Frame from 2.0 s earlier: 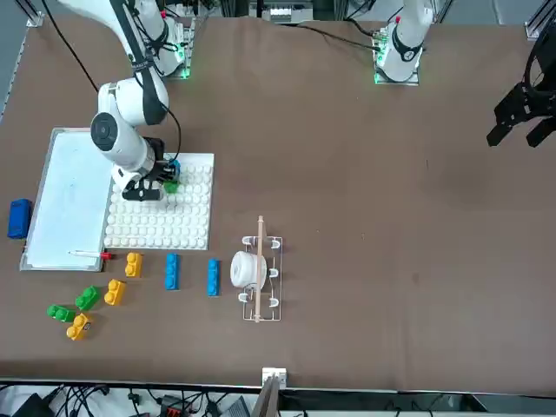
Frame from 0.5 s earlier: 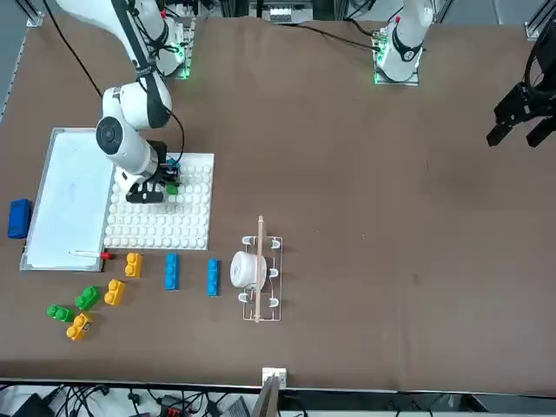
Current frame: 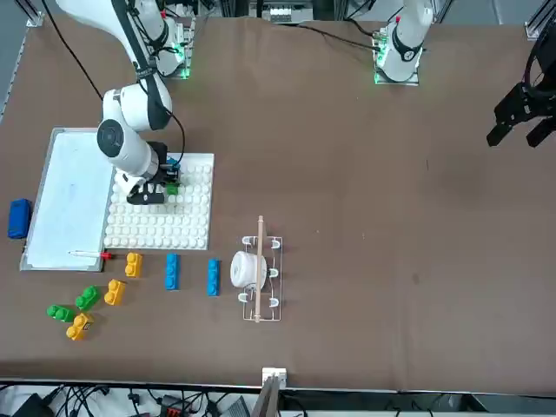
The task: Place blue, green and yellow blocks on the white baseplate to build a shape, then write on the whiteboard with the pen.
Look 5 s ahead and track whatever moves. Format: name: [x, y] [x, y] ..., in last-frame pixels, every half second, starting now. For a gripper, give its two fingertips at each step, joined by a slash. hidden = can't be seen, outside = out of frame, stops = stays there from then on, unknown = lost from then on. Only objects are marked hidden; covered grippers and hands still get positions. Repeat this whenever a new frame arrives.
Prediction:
left gripper: [165, 182]/[179, 182] [165, 182]/[179, 182] [165, 182]/[179, 182] [166, 183]/[181, 183] [167, 185]/[187, 186] [167, 185]/[187, 186] [164, 189]/[184, 191] [158, 194]/[179, 196] [153, 216]/[175, 218] [156, 242]/[178, 242] [160, 257]/[181, 257]

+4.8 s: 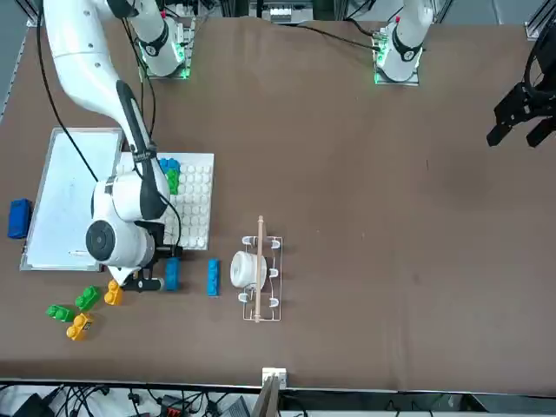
long blue block: [172, 271] [172, 271] [172, 271] [172, 275] [170, 278] [159, 272] [145, 249] [147, 223] [157, 206] [162, 199] [162, 196]
left gripper: [159, 252]/[181, 252] [161, 262]/[182, 262] [164, 267]/[181, 267] [164, 270]/[179, 270] [162, 272]/[176, 271] [151, 266]/[165, 261] [137, 246]/[149, 237] [140, 223]/[149, 212] [150, 209]/[157, 197] [155, 205]/[160, 191] [156, 203]/[160, 189]

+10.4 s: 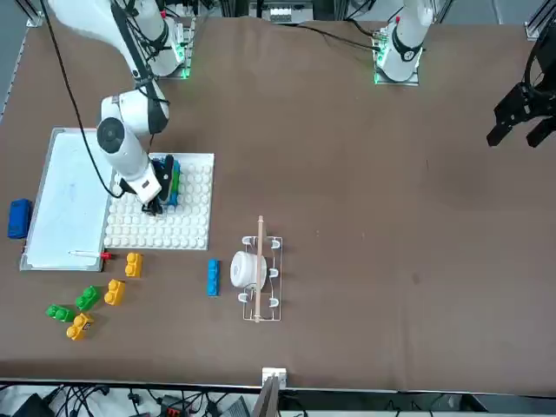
left gripper: [160, 212]/[162, 188] [159, 217]/[162, 188] [154, 215]/[159, 187] [150, 214]/[156, 186] [144, 209]/[150, 183] [132, 211]/[144, 187] [117, 222]/[140, 200] [104, 247]/[129, 227] [101, 252]/[124, 238] [110, 260]/[132, 254] [120, 264]/[142, 263]

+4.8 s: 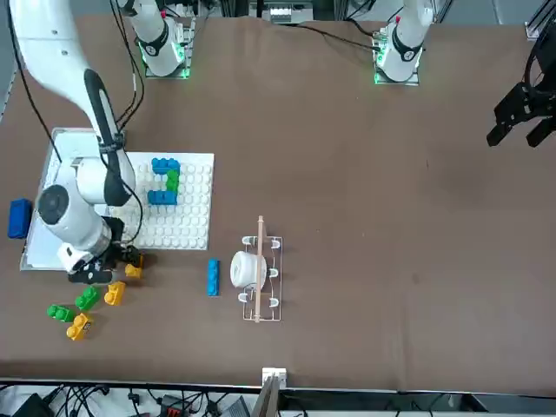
yellow block: [133, 265] [133, 265] [133, 266] [133, 267] [133, 268] [133, 270] [139, 251] [145, 231] [151, 212] stops
left gripper: [117, 264]/[139, 262] [122, 263]/[146, 264] [125, 263]/[145, 264] [125, 263]/[146, 264] [125, 264]/[144, 265] [125, 266]/[142, 267] [131, 246]/[147, 247] [137, 226]/[153, 228] [143, 207]/[158, 208] stops

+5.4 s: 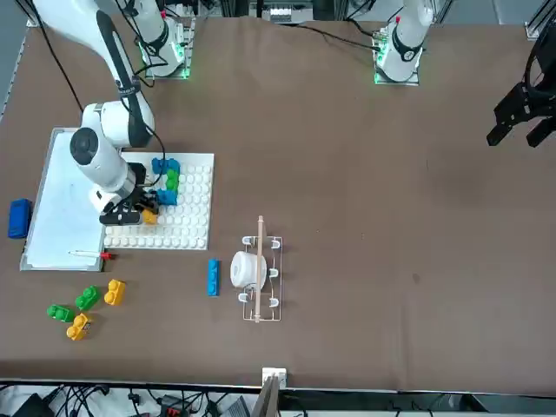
left gripper: [142, 208]/[157, 209] [142, 209]/[158, 210] [143, 210]/[159, 211] [143, 210]/[159, 212] [142, 209]/[162, 211] [139, 209]/[162, 210] [134, 210]/[156, 212] [136, 217]/[159, 220] [155, 237]/[178, 242] [179, 255]/[201, 263] [198, 266]/[220, 273]

